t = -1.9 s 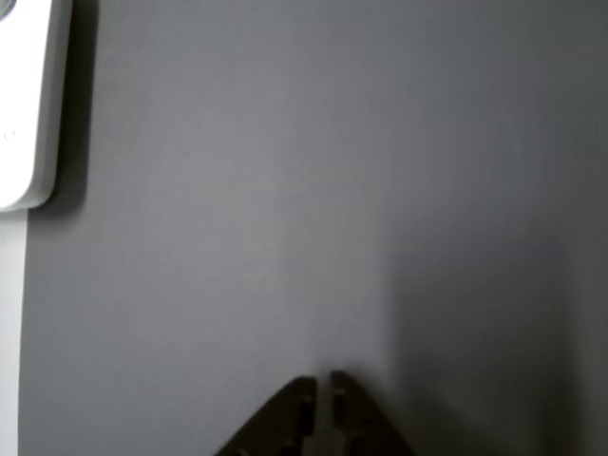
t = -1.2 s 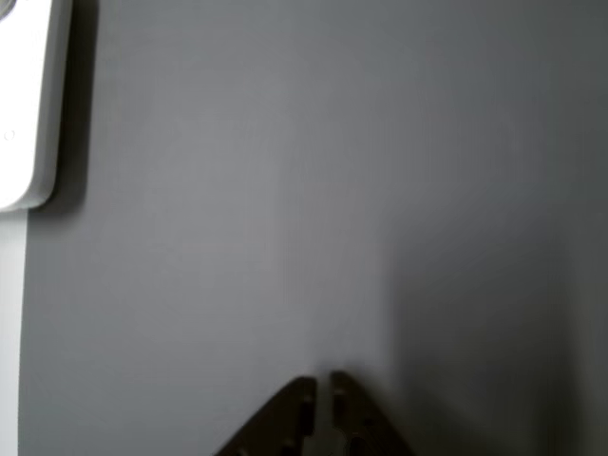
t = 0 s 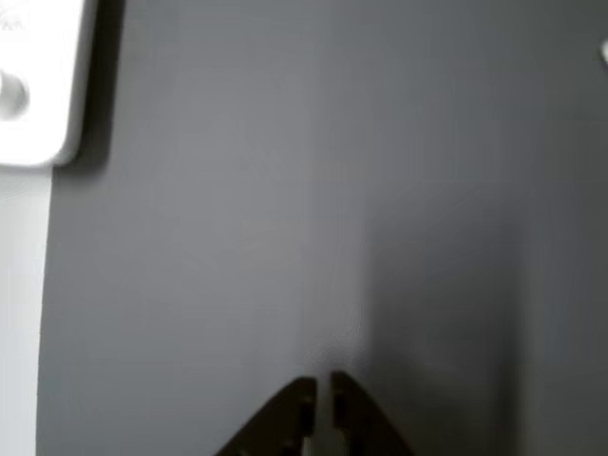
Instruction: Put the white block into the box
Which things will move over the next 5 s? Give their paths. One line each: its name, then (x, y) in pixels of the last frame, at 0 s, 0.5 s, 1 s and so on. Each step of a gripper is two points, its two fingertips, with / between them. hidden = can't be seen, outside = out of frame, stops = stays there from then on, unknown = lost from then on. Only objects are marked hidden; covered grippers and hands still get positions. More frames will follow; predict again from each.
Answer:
white block: (606, 53) (586, 98) (417, 142) (339, 149) (312, 139) (298, 170) (284, 214) (270, 249) (265, 249) (268, 238) (272, 244)

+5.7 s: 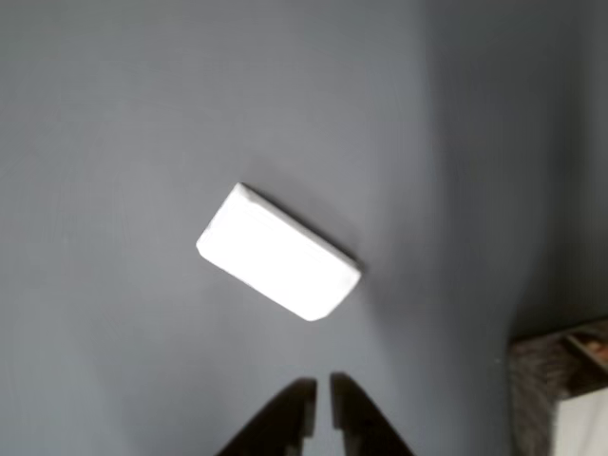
white block: (278, 252) (300, 257) (323, 247) (323, 252) (309, 288) (297, 312) (291, 321) (289, 323) (288, 331) (297, 328) (307, 314)
black gripper: (310, 378)/(336, 372) (310, 378)/(336, 372) (310, 378)/(336, 372) (310, 378)/(336, 372) (310, 378)/(336, 372) (310, 379)/(336, 373) (310, 379)/(336, 373) (310, 379)/(336, 373) (310, 379)/(336, 373) (301, 377)/(336, 373) (256, 372)/(335, 372)

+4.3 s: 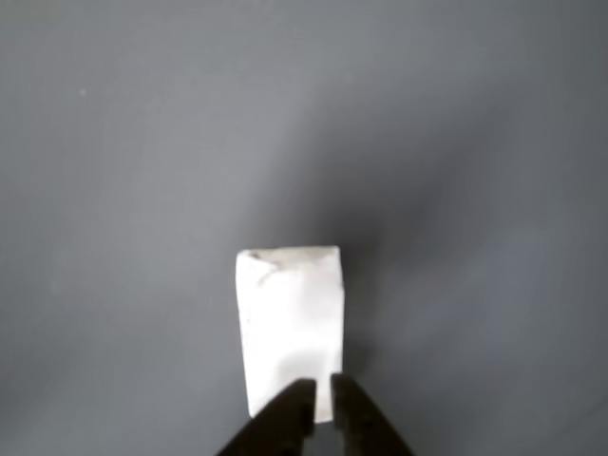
white block: (290, 333) (309, 320) (305, 306) (271, 313) (262, 322) (272, 334) (245, 350) (207, 368) (189, 390) (190, 393) (254, 389)
black gripper: (310, 379)/(336, 373) (287, 374)/(335, 372) (209, 368)/(335, 371) (157, 373)/(335, 371) (104, 382)/(336, 370) (73, 390)/(336, 370) (73, 390)/(335, 370) (73, 390)/(334, 370) (73, 390)/(334, 370) (96, 383)/(335, 370) (184, 370)/(338, 370)

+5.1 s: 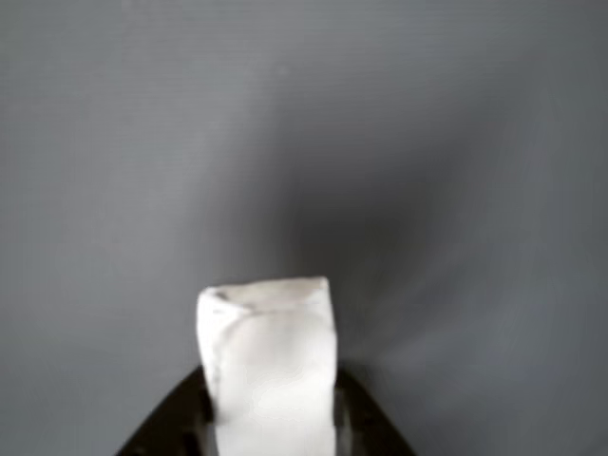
black gripper: (205, 367)/(339, 370) (217, 367)/(342, 370) stops

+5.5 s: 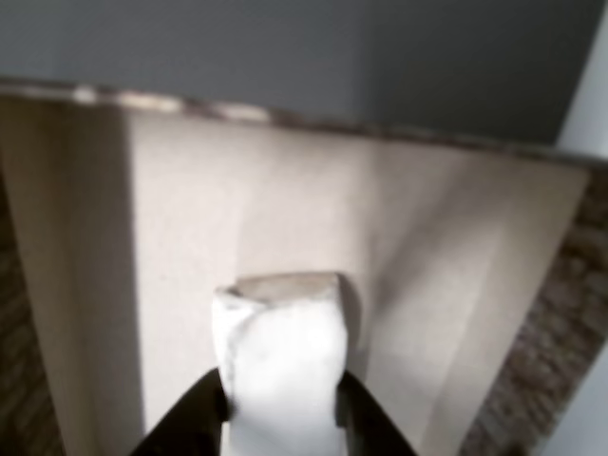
white block: (281, 384) (266, 370) (249, 316) (277, 278) (399, 283) (564, 315) hidden hidden hidden hidden hidden
black gripper: (220, 367)/(342, 370) (196, 370)/(338, 370) (161, 373)/(336, 370) (152, 373)/(335, 370) (204, 372)/(336, 371) (292, 377)/(336, 372) (311, 378)/(337, 372) stops

